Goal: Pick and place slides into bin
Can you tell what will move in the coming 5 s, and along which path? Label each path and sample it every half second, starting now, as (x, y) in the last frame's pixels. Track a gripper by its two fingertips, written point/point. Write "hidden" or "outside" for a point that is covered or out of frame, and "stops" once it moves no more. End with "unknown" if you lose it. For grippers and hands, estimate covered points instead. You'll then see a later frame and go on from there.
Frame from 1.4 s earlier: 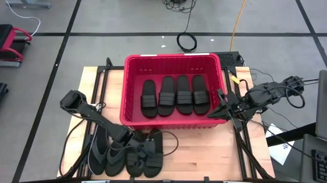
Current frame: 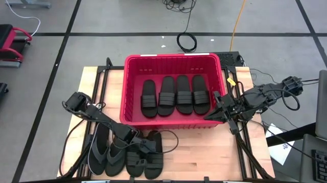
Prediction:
black slide sandal: (154, 155) (157, 144) (160, 132) (163, 120) (167, 96) (168, 97) (162, 109) (161, 118) (165, 119) (166, 119) (169, 114)
robot's left gripper: (153, 157)/(151, 163) (153, 167)/(153, 167) (150, 165)/(150, 165) (161, 130)/(161, 130) (171, 103)/(171, 103) (170, 103)/(170, 104) (162, 117)/(162, 117) (158, 127)/(158, 127) (163, 128)/(163, 128) (165, 125)/(165, 125) (166, 122)/(165, 124)
robot's right gripper: (205, 119)/(205, 119) (206, 119)/(206, 119) (206, 119)/(206, 119) (207, 121)/(207, 121) (193, 107)/(193, 105) (190, 100)/(193, 90) (190, 111)/(188, 104) (185, 122)/(182, 115) (174, 128)/(171, 122) (172, 129)/(170, 124) (174, 122)/(174, 122)

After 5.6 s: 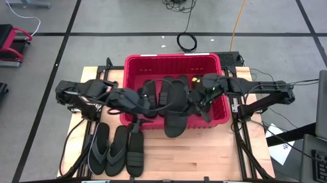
black slide sandal: (176, 109) (192, 86) (200, 86) (202, 92) (203, 95) (204, 95) stops
robot's left gripper: (156, 109)/(153, 122) (146, 110)/(143, 121) (148, 98)/(148, 104) (149, 94)/(149, 100) (149, 91)/(150, 97) (149, 91)/(150, 97) (148, 96)/(148, 103) (133, 121)/(133, 121) (123, 157)/(123, 157) (133, 141)/(133, 141) (138, 136)/(137, 137)
robot's right gripper: (182, 114)/(182, 114) (195, 91)/(195, 91) (202, 91)/(202, 90) (203, 97)/(203, 97) (203, 98)/(203, 98) (203, 96)/(203, 92) (199, 82)/(199, 78) (214, 78)/(214, 78) (216, 91)/(216, 91) (223, 98)/(223, 98) (226, 102)/(226, 102)

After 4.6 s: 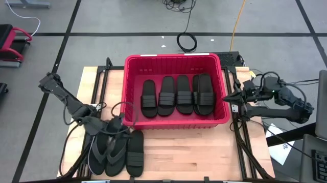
black slide sandal: (135, 154) (135, 154) (135, 154) (135, 154) (135, 154) (135, 154) (136, 153) (138, 145) (141, 137) (153, 120) (168, 101)
robot's left gripper: (135, 138)/(135, 138) (138, 139)/(137, 141) (134, 149)/(132, 158) (129, 151)/(127, 161) (132, 151)/(130, 161) (136, 153)/(134, 162) (135, 164)/(134, 166) (134, 175)/(134, 175) (138, 156)/(138, 156) (137, 120)/(137, 120) (159, 99)/(159, 99)
robot's right gripper: (222, 100)/(222, 100) (227, 102)/(227, 102) (227, 102)/(227, 102) (227, 102)/(227, 102) (227, 102)/(227, 102) (228, 101)/(228, 101) (228, 101)/(228, 101) (228, 101)/(228, 101) (226, 101)/(226, 101) (224, 94)/(224, 94) (224, 91)/(224, 91)

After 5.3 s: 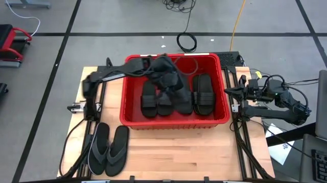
black slide sandal: (177, 90) (183, 81) (181, 82) (176, 84) (175, 85) (175, 86) (175, 87) (180, 86) (183, 87) (184, 88) (184, 92)
robot's left gripper: (175, 96)/(175, 96) (186, 82)/(186, 82) (173, 89)/(173, 89) (173, 90)/(173, 90) (173, 92)/(173, 92) (174, 95)/(174, 95) (174, 95)/(174, 95) (177, 92)/(175, 97) (180, 76)/(177, 87) (172, 61)/(171, 75) (169, 61)/(168, 76)
robot's right gripper: (224, 91)/(224, 91) (210, 87)/(210, 87) (196, 86)/(197, 83) (184, 84)/(184, 77) (180, 90)/(179, 83) (180, 95)/(178, 90) (180, 96)/(179, 96) (185, 92)/(185, 92) (186, 92)/(186, 92) (187, 94)/(187, 94) (187, 97)/(187, 97)

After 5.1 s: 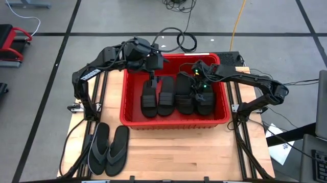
robot's left gripper: (169, 62)/(168, 76) (168, 62)/(167, 77) (168, 62)/(167, 77) (168, 62)/(167, 77) (168, 63)/(167, 77) (167, 63)/(167, 77) (173, 68)/(173, 72) (177, 84)/(177, 84) (157, 112)/(157, 112) (141, 119)/(141, 119) (129, 106)/(129, 106)
robot's right gripper: (186, 98)/(186, 98) (187, 95)/(187, 95) (187, 100)/(187, 100) (187, 99)/(187, 98) (191, 95)/(191, 91) (195, 84)/(195, 81) (205, 99)/(205, 99) (209, 113)/(209, 113) (208, 114)/(208, 114) (212, 102)/(212, 102) (219, 98)/(219, 98)

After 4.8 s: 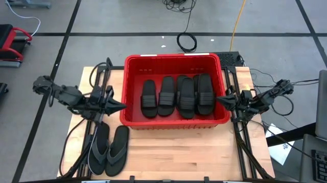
black flip-flop with gray straps: (117, 151) (117, 151) (117, 151) (117, 151) (117, 151) (117, 151) (120, 154) (125, 160) (133, 154) (148, 129) (162, 104)
robot's left gripper: (127, 107)/(127, 107) (130, 107)/(130, 107) (127, 124)/(127, 124) (119, 147)/(119, 147) (119, 159)/(119, 162) (117, 152)/(119, 162) (118, 152)/(121, 161) (120, 162)/(120, 162) (123, 166)/(123, 166) (137, 112)/(137, 112) (162, 90)/(162, 90)
robot's right gripper: (217, 98)/(217, 98) (219, 102)/(219, 102) (218, 105)/(218, 105) (219, 98)/(219, 98) stops

